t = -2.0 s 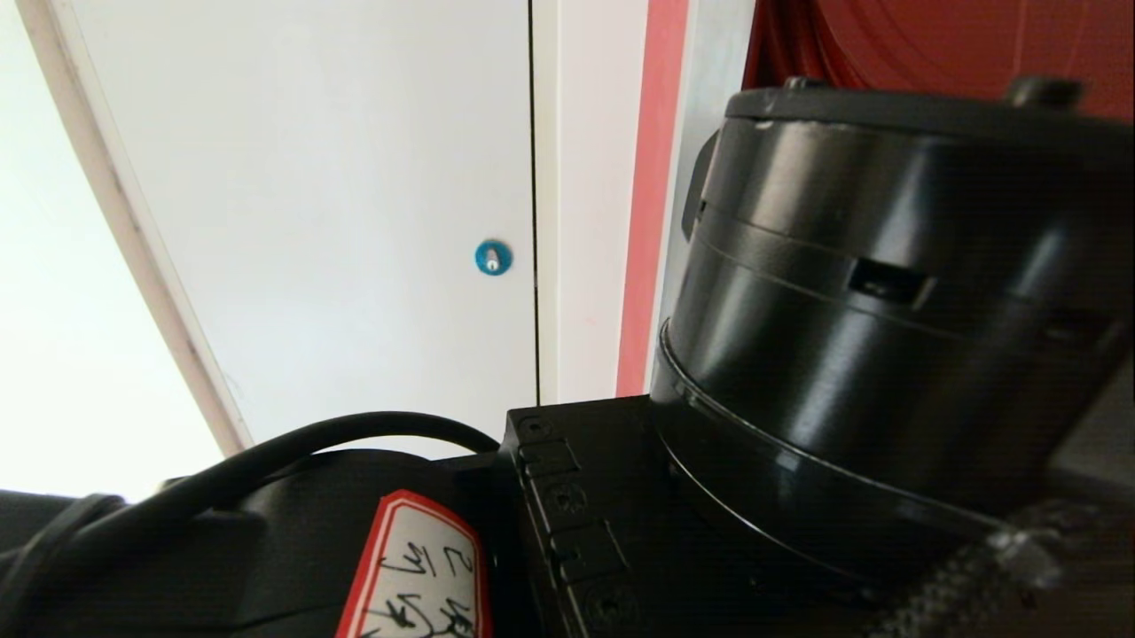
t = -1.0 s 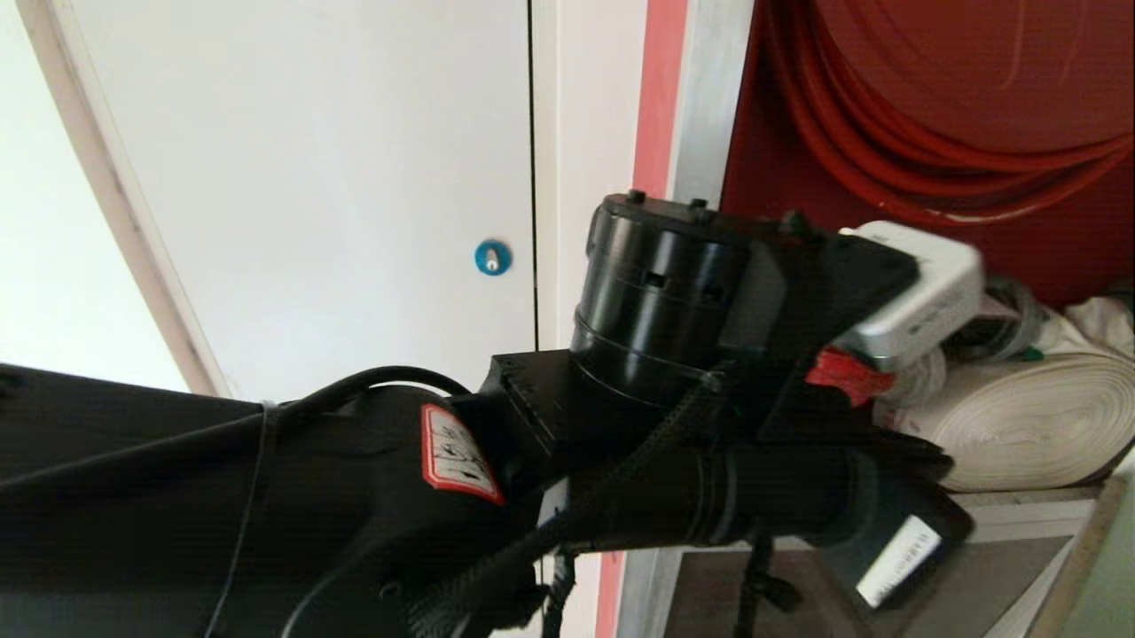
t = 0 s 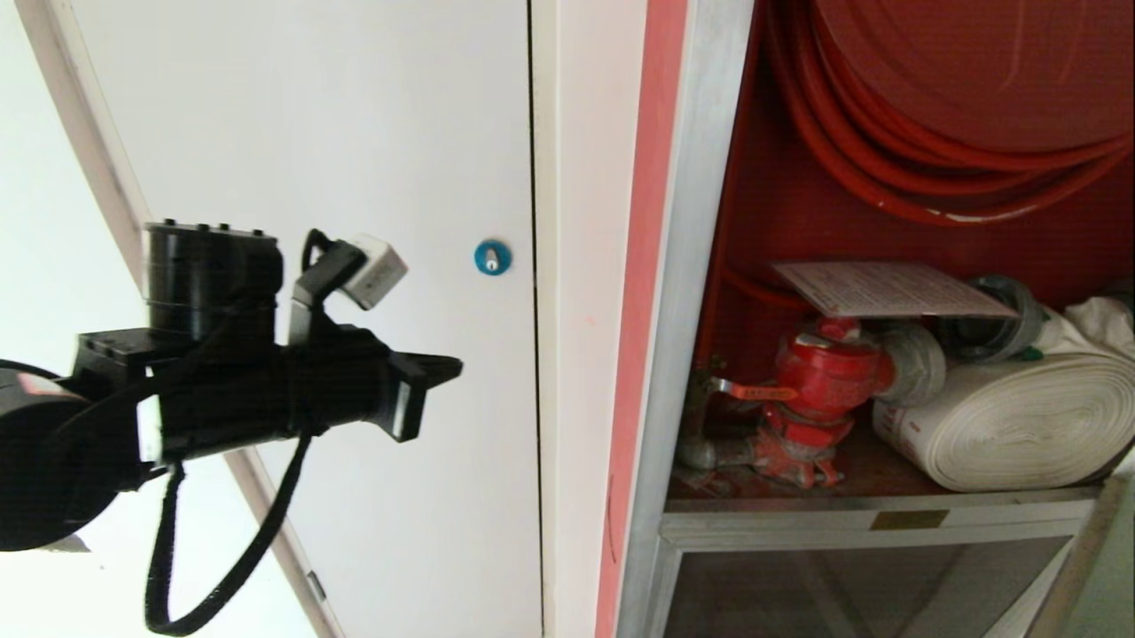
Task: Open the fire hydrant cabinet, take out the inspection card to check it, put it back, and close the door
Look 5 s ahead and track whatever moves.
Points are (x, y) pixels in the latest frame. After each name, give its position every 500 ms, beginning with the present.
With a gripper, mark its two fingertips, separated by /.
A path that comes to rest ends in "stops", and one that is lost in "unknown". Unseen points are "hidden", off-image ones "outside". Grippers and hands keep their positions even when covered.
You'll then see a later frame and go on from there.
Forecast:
metal-framed glass cabinet door: (1103, 558) (1103, 558) (1103, 558) (1103, 558) (1103, 558) (1103, 558) (1103, 558) (1103, 558) (1103, 558) (1103, 558) (1065, 500)
robot's left gripper: (449, 373)/(451, 375) (289, 376)/(292, 377) (115, 435)/(119, 436) (53, 573)/(58, 575) outside outside outside outside stops

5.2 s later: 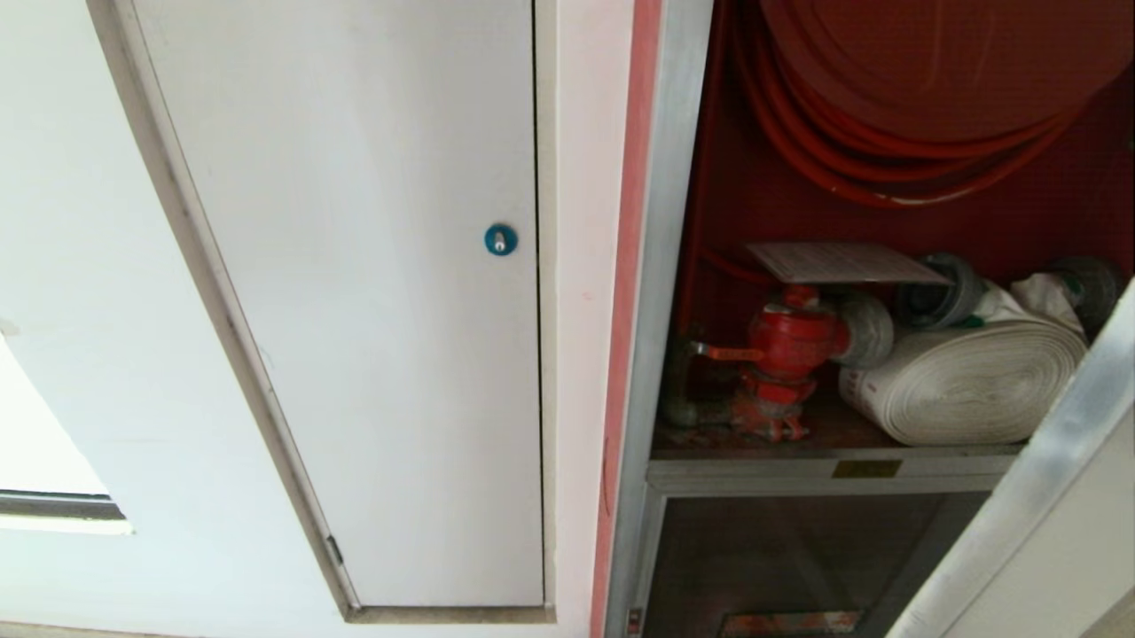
metal-framed glass cabinet door: (1043, 464) (983, 291) (932, 224) (908, 207) (892, 200) stops

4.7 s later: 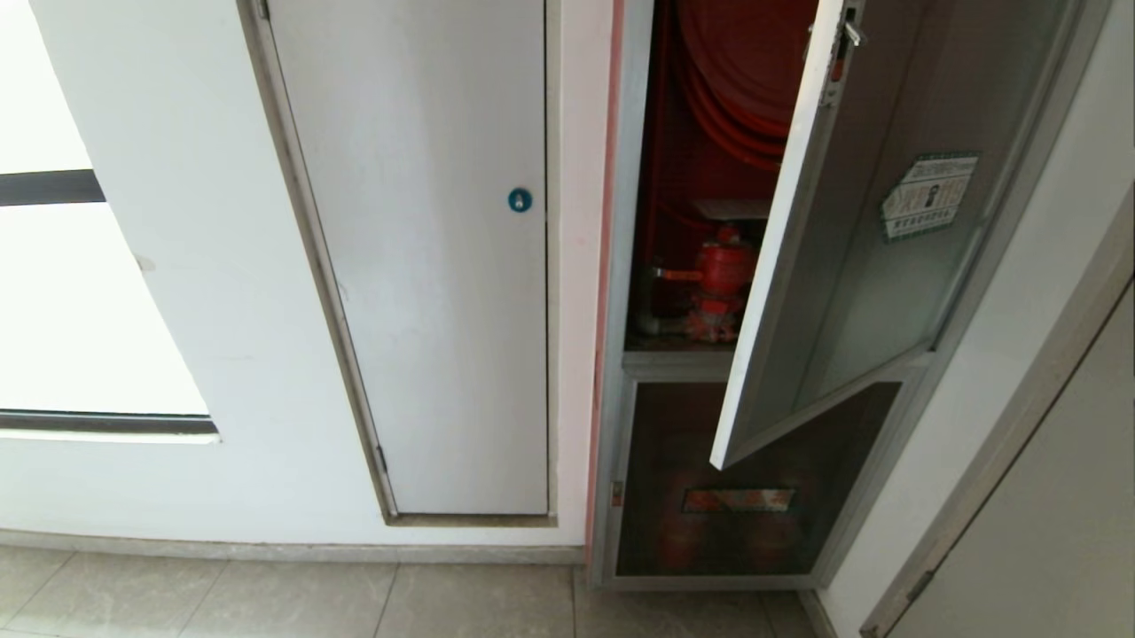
robot's right gripper: outside (1099, 255)/(1100, 254) (875, 217)/(877, 217) (761, 237)/(764, 237) (717, 243)/(720, 243) (701, 229)/(703, 229) (695, 220)/(697, 220) (687, 215)/(689, 215) (681, 211)/(683, 211) (682, 209)/(684, 209) (698, 208)/(700, 208)

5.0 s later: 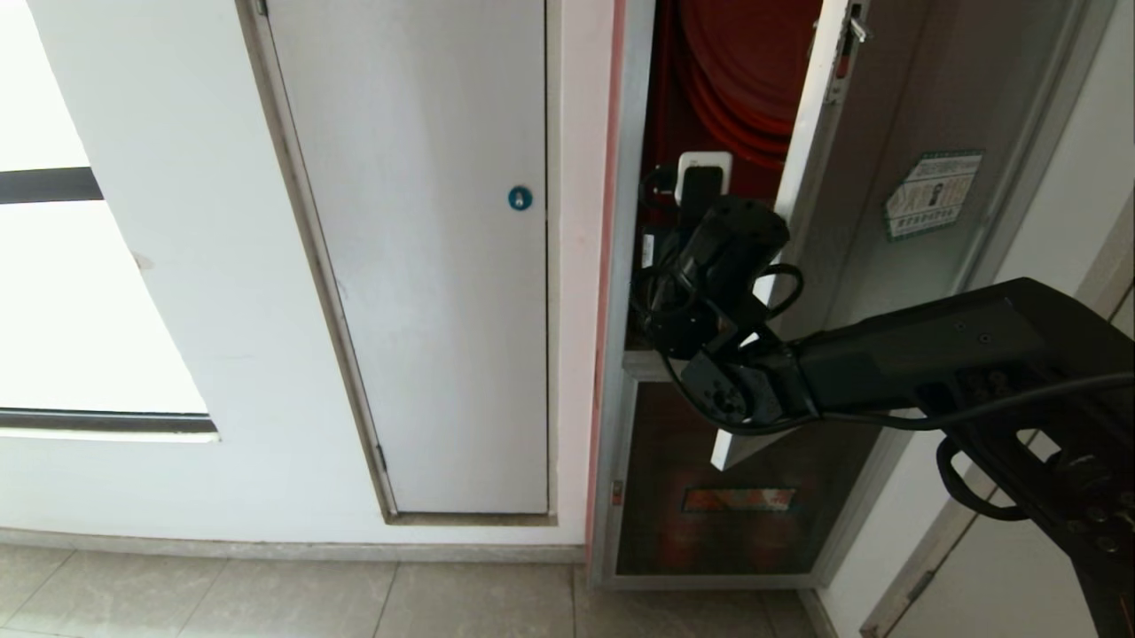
metal-framed glass cabinet door: (888, 198) (888, 198) (891, 198) (896, 198) (905, 200) (915, 203) stops
robot's right gripper: (698, 208)/(700, 208) (712, 207)/(714, 207) (724, 203)/(726, 204) (742, 208)/(744, 208) (759, 204)/(762, 204) (773, 197)/(775, 197) (777, 204)/(780, 204) (786, 201)/(788, 201) (781, 205)/(783, 205) (795, 207)/(798, 207) (800, 208)/(803, 208)

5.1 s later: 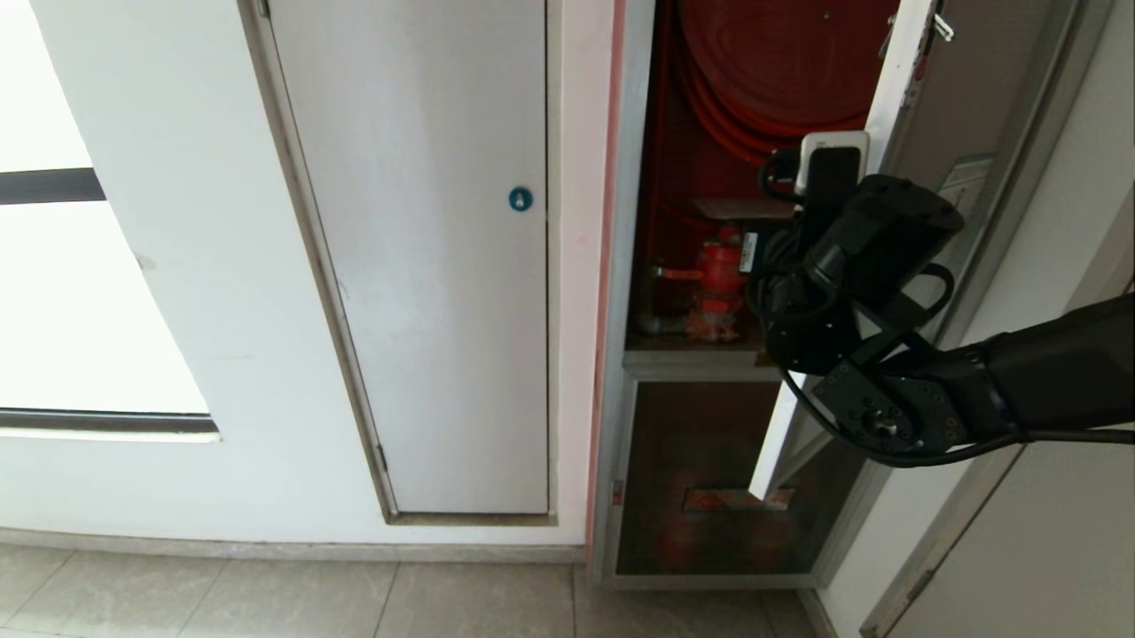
metal-framed glass cabinet door: (922, 204) (932, 208) (945, 213) (962, 218) (977, 225) (993, 233) (1007, 244) (1021, 256) (1035, 268) (1048, 282) (1056, 293)
robot's right gripper: (802, 208)/(804, 208) (818, 206)/(821, 206) (844, 207)/(847, 207) (877, 209)/(880, 209) (912, 213)/(915, 213) (953, 216)/(957, 216) (980, 219)/(983, 220) (1029, 223)/(1033, 223) (1081, 228)/(1084, 228) outside outside

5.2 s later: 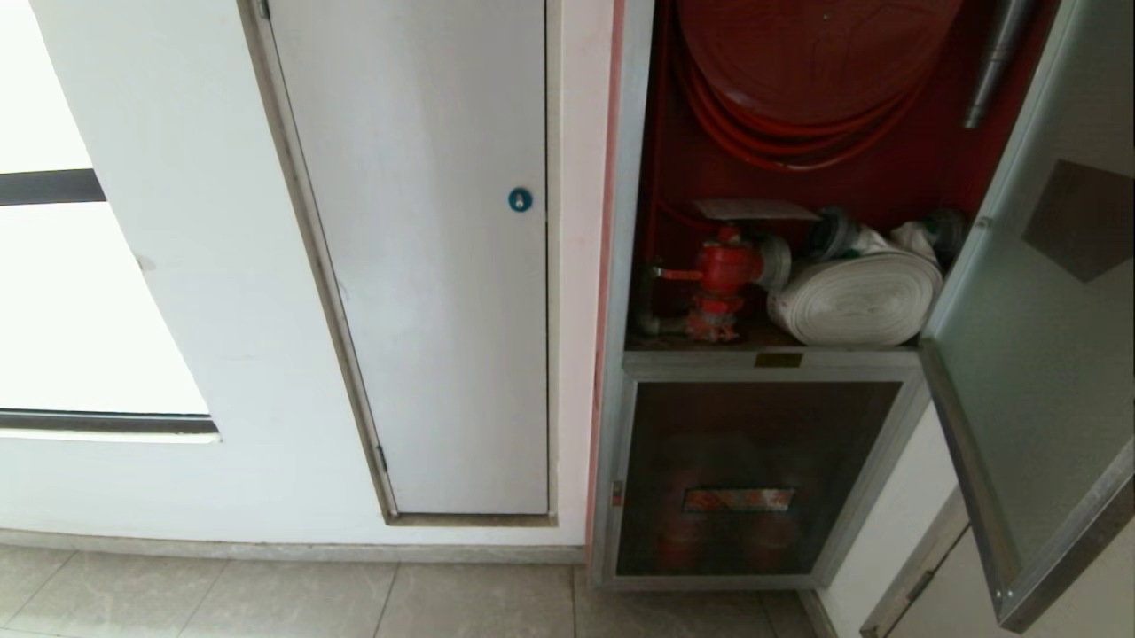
metal-framed glass cabinet door: (1059, 298) (1063, 289) (1066, 276) (1066, 263) (1067, 255) stops

